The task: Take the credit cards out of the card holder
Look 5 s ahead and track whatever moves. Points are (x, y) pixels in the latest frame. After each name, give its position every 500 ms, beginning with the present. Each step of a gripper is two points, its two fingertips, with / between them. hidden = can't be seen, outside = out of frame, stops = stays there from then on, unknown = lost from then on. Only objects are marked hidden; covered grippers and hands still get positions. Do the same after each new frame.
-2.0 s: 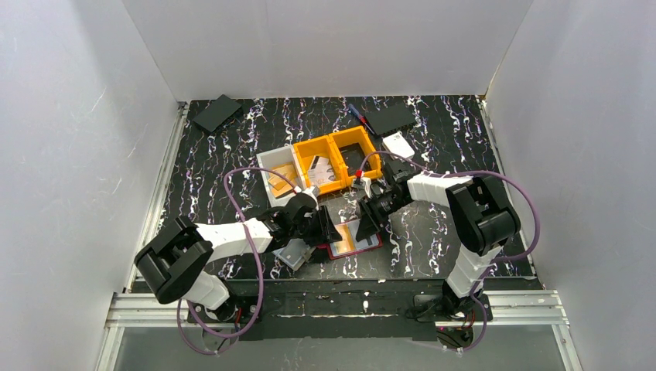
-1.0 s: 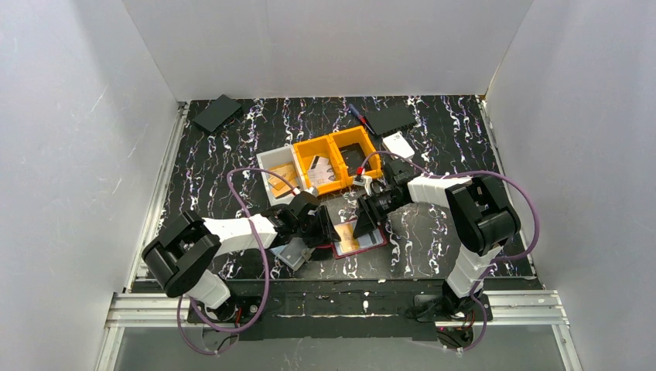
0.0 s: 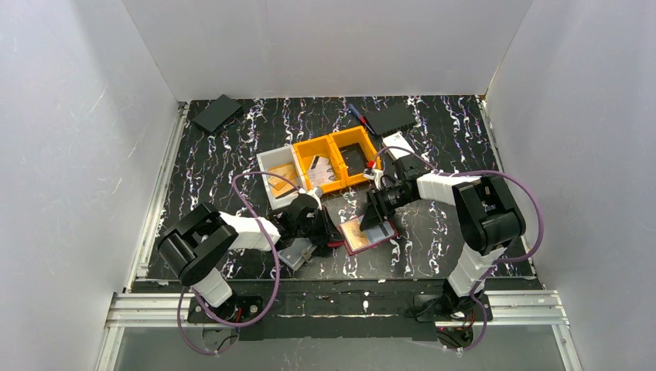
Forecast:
red card holder: (368, 233) (369, 233) (372, 233) (373, 233) (375, 232) (376, 231) (377, 230) (373, 226) (372, 223) (373, 221) (376, 219)
orange credit card: (356, 235) (357, 235) (359, 234) (361, 234) (361, 233) (363, 232) (365, 231) (362, 226) (365, 223) (366, 221) (369, 219)
robot's left gripper: (345, 236)/(345, 236) (344, 233)/(350, 231) (348, 235)/(354, 232) (347, 234)/(353, 231) (351, 233)/(356, 230) (358, 232)/(358, 231) (357, 230)/(357, 230) (358, 227)/(358, 227) (362, 223)/(362, 223) stops
robot's right gripper: (360, 228)/(364, 225) (361, 227)/(365, 225) (361, 228)/(365, 225) (361, 228)/(365, 226) (361, 228)/(365, 226) (361, 228)/(365, 226) (368, 222)/(372, 219) (371, 221)/(374, 217) (372, 217)/(374, 214) (373, 214)/(373, 212) (374, 211)/(374, 211)

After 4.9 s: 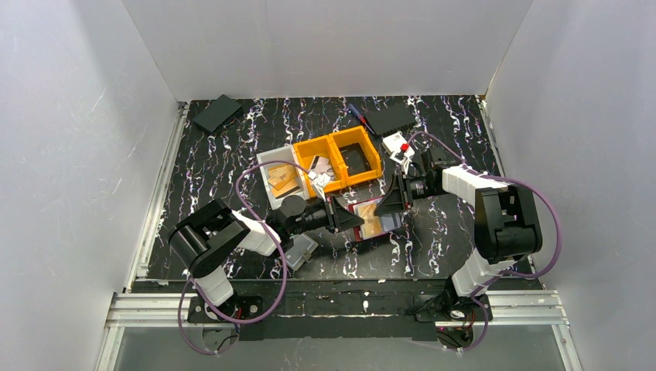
robot's left gripper: (364, 221)/(364, 221) (364, 219)/(364, 219) (359, 218)/(359, 218) (354, 219)/(354, 219) (347, 219)/(350, 220) (361, 219)/(365, 221) (360, 224)/(365, 225) (367, 220)/(368, 221) (365, 220)/(366, 220) stops

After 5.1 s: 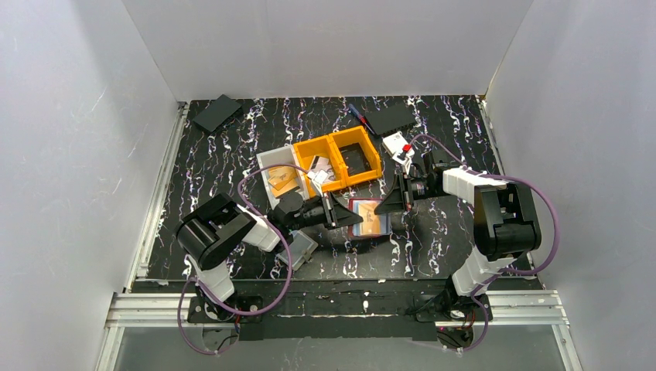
red card holder: (369, 218) (367, 219) (366, 219) (364, 221) (361, 222) (361, 222) (361, 221) (357, 223) (346, 226) (334, 235) (334, 234)
robot's left gripper: (362, 219)/(362, 219) (360, 219)/(360, 219) (359, 218)/(359, 218) (356, 216)/(356, 216) (352, 217)/(352, 217) (352, 216)/(352, 216) (355, 215)/(355, 215) (352, 216)/(352, 216) (341, 213)/(341, 213) (332, 230)/(333, 229) (297, 214)/(310, 213)
robot's right gripper: (375, 211)/(375, 211) (374, 213)/(374, 213) (374, 214)/(374, 214) (372, 214)/(372, 214) (373, 216)/(373, 216) (369, 220)/(370, 221) (367, 221)/(367, 221) (367, 221)/(367, 221) (368, 220)/(368, 220) (377, 216)/(377, 216) (378, 218)/(378, 218)

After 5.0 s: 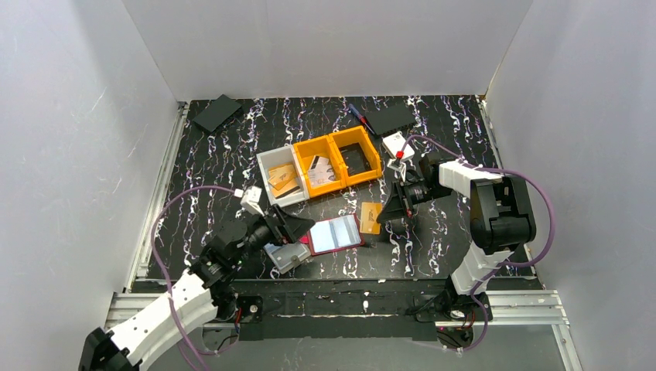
orange credit card: (371, 217) (370, 215) (370, 215) (336, 201) (299, 192) (288, 188) (288, 186) (287, 184) stops
robot's left gripper: (298, 220)/(312, 221) (344, 218)/(357, 222) (368, 217)/(369, 217) (333, 205)/(333, 205) (281, 191)/(281, 191) (281, 183)/(281, 183) (284, 181)/(284, 181) (284, 184)/(285, 186) (265, 145)/(278, 157) (267, 183)/(290, 187) (309, 231)/(329, 232)
robot's right gripper: (377, 220)/(377, 220) (376, 217)/(376, 217) (375, 217)/(375, 217) (379, 219)/(379, 210) (382, 217)/(383, 208) (382, 216)/(383, 207) (382, 216)/(382, 206) (382, 216)/(382, 207) (382, 217)/(383, 208) (385, 219)/(387, 207) (386, 215)/(391, 199)

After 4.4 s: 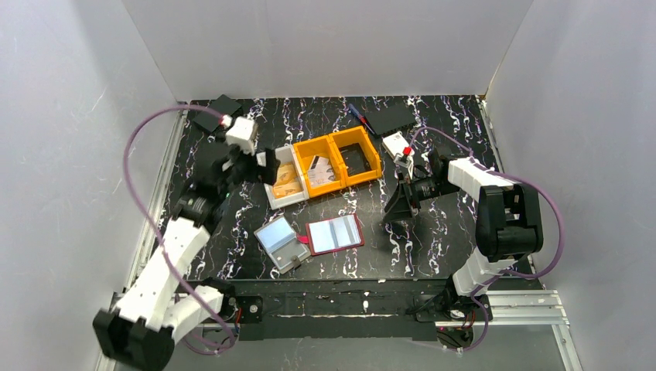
red card holder: (334, 234) (332, 234) (330, 234) (328, 234) (326, 235) (324, 235) (322, 235) stops
robot's left gripper: (246, 149)/(277, 158) (291, 220)/(309, 221) (325, 228)/(351, 228) (346, 228)/(363, 227) (342, 236)/(357, 234) (342, 237)/(352, 236) (337, 237)/(338, 237) (320, 233)/(320, 233) (287, 245)/(297, 237) (319, 227)/(334, 224) (316, 234)/(332, 233)

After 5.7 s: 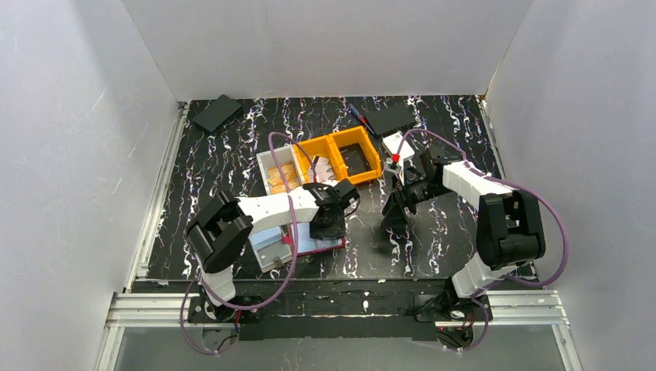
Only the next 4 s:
red card holder: (317, 236) (324, 237) (329, 238) stops
robot's left gripper: (326, 236)/(338, 235) (335, 235)/(335, 235) (339, 229)/(340, 229) (337, 233)/(344, 232) (341, 237)/(341, 237) (339, 231)/(342, 230) (317, 231)/(341, 231) (333, 232)/(357, 242) (346, 234)/(360, 243)

